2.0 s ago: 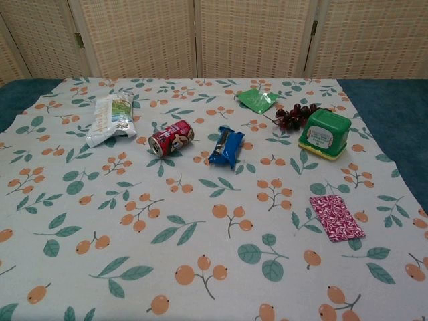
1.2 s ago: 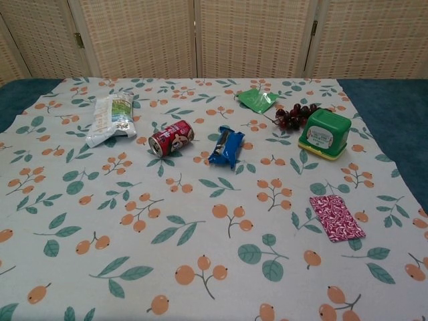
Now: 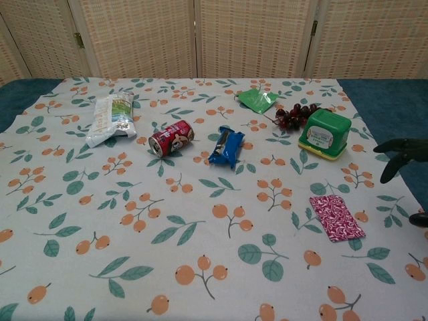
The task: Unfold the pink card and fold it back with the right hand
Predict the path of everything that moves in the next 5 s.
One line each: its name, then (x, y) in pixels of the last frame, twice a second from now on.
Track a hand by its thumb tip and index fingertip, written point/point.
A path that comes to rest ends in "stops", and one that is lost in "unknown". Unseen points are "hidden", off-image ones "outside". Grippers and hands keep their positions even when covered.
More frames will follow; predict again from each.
pink patterned card: (337, 218) (337, 218) (337, 218) (342, 217) (345, 216) (344, 216) (365, 211) (385, 207) stops
pink patterned card: hidden hidden hidden (339, 217) (340, 217) (340, 217) (352, 215) (362, 213) stops
right robot hand: (411, 219)/(383, 181) (358, 247)/(342, 208) (345, 253)/(332, 215) (352, 255)/(339, 219) (376, 247)/(362, 211) (348, 252)/(337, 217) (361, 249)/(350, 214) (393, 241)/(383, 207) (361, 253)/(348, 217) (335, 263)/(320, 223) (351, 259)/(336, 219)

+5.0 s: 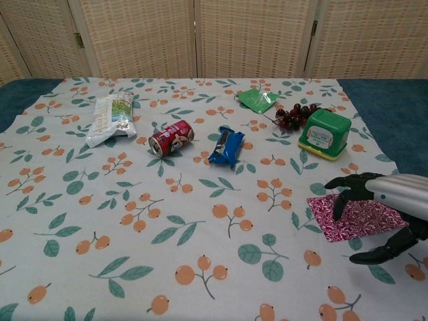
pink patterned card: (385, 207) (385, 207) (385, 207) (386, 207) (387, 207) (387, 207) (387, 207) (400, 204) stops
pink patterned card: (361, 213) (361, 213) (361, 213) (366, 212) (370, 211) stops
right robot hand: (351, 259)/(336, 219) (365, 252)/(351, 215) (354, 257)/(340, 219) (363, 253)/(349, 215) (384, 248)/(370, 211) (407, 243)/(394, 208) (390, 247)/(376, 211) (405, 243)/(391, 207) (415, 235)/(401, 199) (393, 235)/(383, 202) (385, 233)/(372, 197)

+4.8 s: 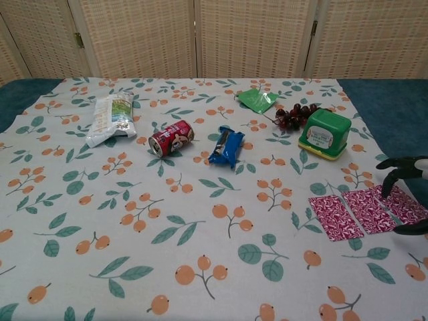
pink patterned card: (336, 218) (336, 218) (336, 218) (336, 218) (338, 218) (340, 213) (382, 199) (407, 195) (406, 203) (401, 203) (401, 203)
right robot hand: (395, 229)/(385, 196) (369, 239)/(352, 197) (353, 241)/(332, 195) (347, 241)/(326, 194) (349, 241)/(325, 194) (354, 237)/(323, 189) (397, 221)/(363, 175) (425, 217)/(387, 172) (424, 223)/(385, 179) (418, 224)/(379, 176) (402, 236)/(362, 186)

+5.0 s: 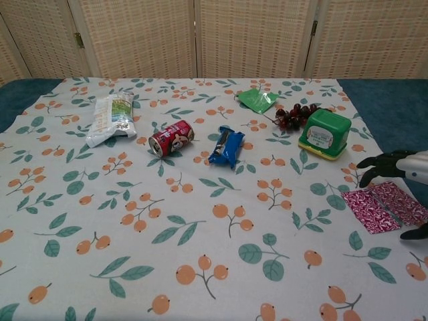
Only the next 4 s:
pink patterned card: (370, 211) (370, 211) (370, 211) (370, 212) (371, 211) (382, 197) (403, 196) (401, 200) (401, 201)
right robot hand: (402, 236)/(362, 186) (396, 235)/(357, 186) (389, 233)/(352, 186) (385, 234)/(350, 189) (388, 232)/(354, 189) (400, 218)/(366, 175) (421, 215)/(386, 175) (420, 219)/(384, 179) (421, 222)/(382, 179)

